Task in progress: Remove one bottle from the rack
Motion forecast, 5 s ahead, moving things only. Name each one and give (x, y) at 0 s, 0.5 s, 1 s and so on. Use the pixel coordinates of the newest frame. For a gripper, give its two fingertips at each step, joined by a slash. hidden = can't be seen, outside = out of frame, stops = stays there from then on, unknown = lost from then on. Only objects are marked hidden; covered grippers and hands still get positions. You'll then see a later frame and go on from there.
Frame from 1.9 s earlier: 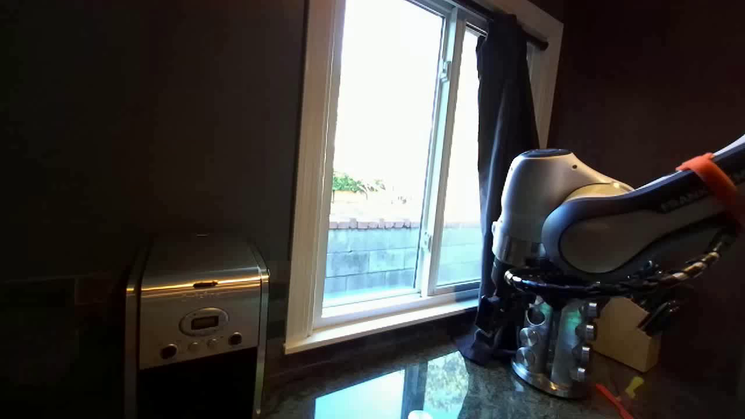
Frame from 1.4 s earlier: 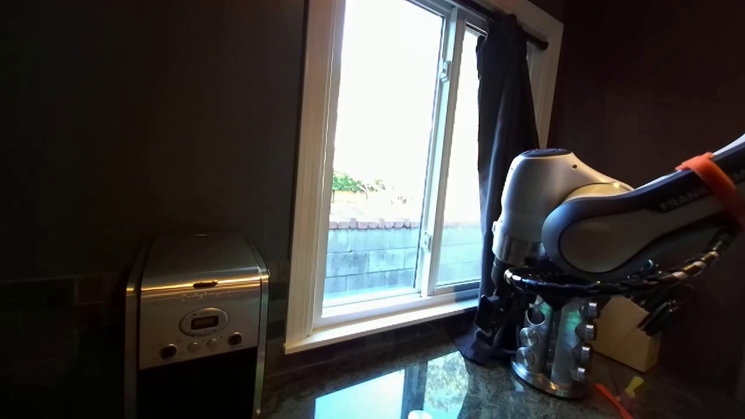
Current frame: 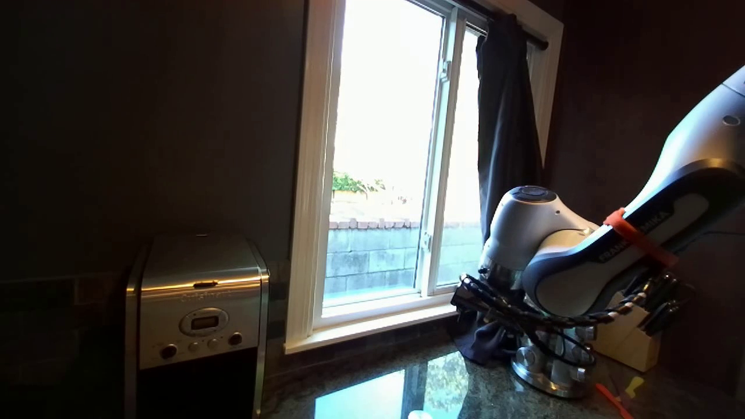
gripper: (499, 339)/(461, 321) (515, 341)/(481, 317) (529, 346)/(498, 319) (530, 345)/(499, 319) (542, 359)/(509, 336) (545, 366)/(511, 346) (536, 361)/(502, 347) (532, 362)/(498, 349) (533, 362)/(500, 348) (539, 362)/(506, 349) (542, 366)/(512, 355)

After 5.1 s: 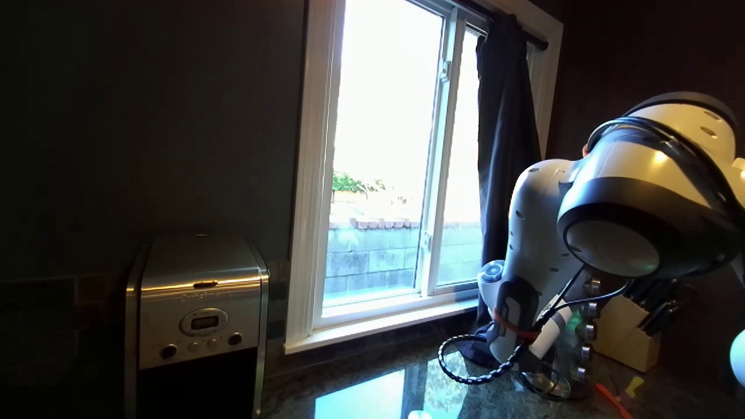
spice bottle with silver cap: hidden hidden hidden hidden hidden hidden hidden hidden (530, 357) (524, 350) (514, 365)
gripper: (542, 366)/(514, 356) (537, 364)/(519, 358) (537, 364)/(519, 359) (536, 366)/(518, 361) (534, 370)/(515, 365) (533, 375)/(514, 370) (524, 379)/(504, 375) (527, 378)/(507, 373) (543, 368)/(521, 365) (542, 360)/(518, 356) (527, 362)/(502, 357)

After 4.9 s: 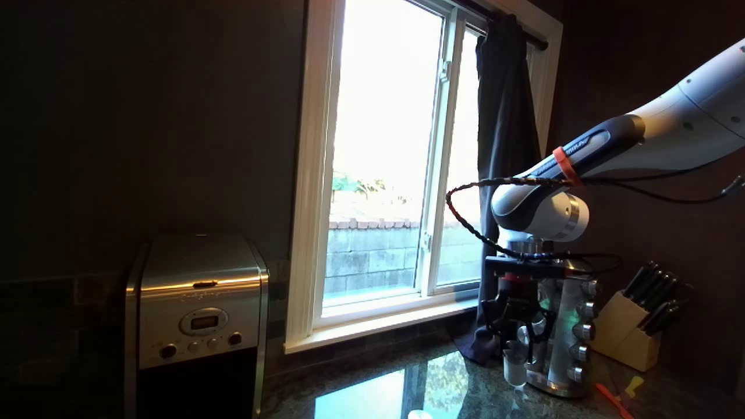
spice bottle with silver cap: (514, 364) (508, 367) (499, 378) (485, 397) (467, 406) (454, 412) (442, 418) (436, 418) stops
gripper: (530, 362)/(504, 357) (521, 363)/(495, 357) (518, 369)/(492, 364) (501, 394)/(474, 387) (480, 403)/(454, 393) (469, 410)/(444, 400) (455, 416)/(431, 405) outside/(427, 413) outside/(424, 415) outside/(413, 402) (474, 407)/(426, 394)

